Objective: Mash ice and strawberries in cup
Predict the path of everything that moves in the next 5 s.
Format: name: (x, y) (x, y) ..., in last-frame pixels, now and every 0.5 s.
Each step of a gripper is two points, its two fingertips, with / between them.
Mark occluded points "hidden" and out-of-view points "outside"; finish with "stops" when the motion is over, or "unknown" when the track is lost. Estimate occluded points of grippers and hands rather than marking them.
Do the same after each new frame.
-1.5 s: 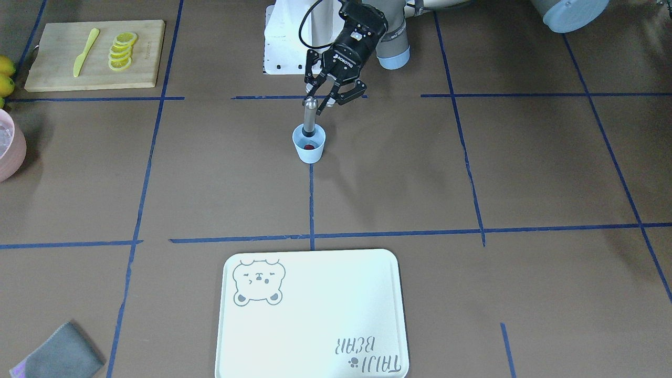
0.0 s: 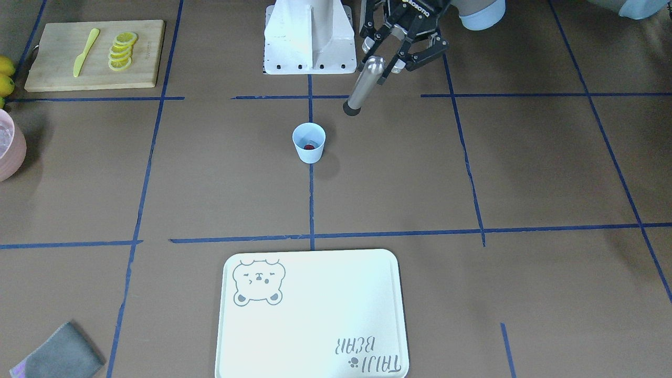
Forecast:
steel muddler with black tip: (363, 86) (454, 123) (542, 158) (558, 149) (575, 140) (589, 136) (598, 147) (606, 157) (609, 161) stops
robot's left gripper: (377, 83)/(361, 72) (462, 142)/(445, 133) (559, 179)/(542, 175) (569, 165)/(556, 165) (586, 156)/(574, 157) (606, 163)/(595, 164) (612, 179)/(602, 179) (618, 185)/(607, 185) (621, 189)/(610, 189) (621, 189)/(611, 190) (629, 189)/(605, 190)

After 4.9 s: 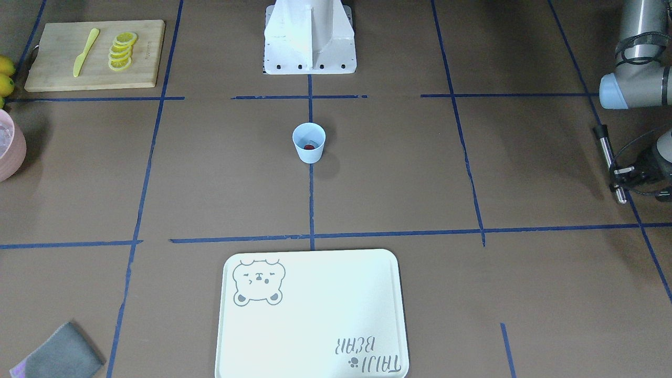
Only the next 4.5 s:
robot's left gripper: (627, 189)/(606, 190) (639, 189)/(603, 190) (665, 191)/(626, 192) outside/(660, 175) outside outside outside stops

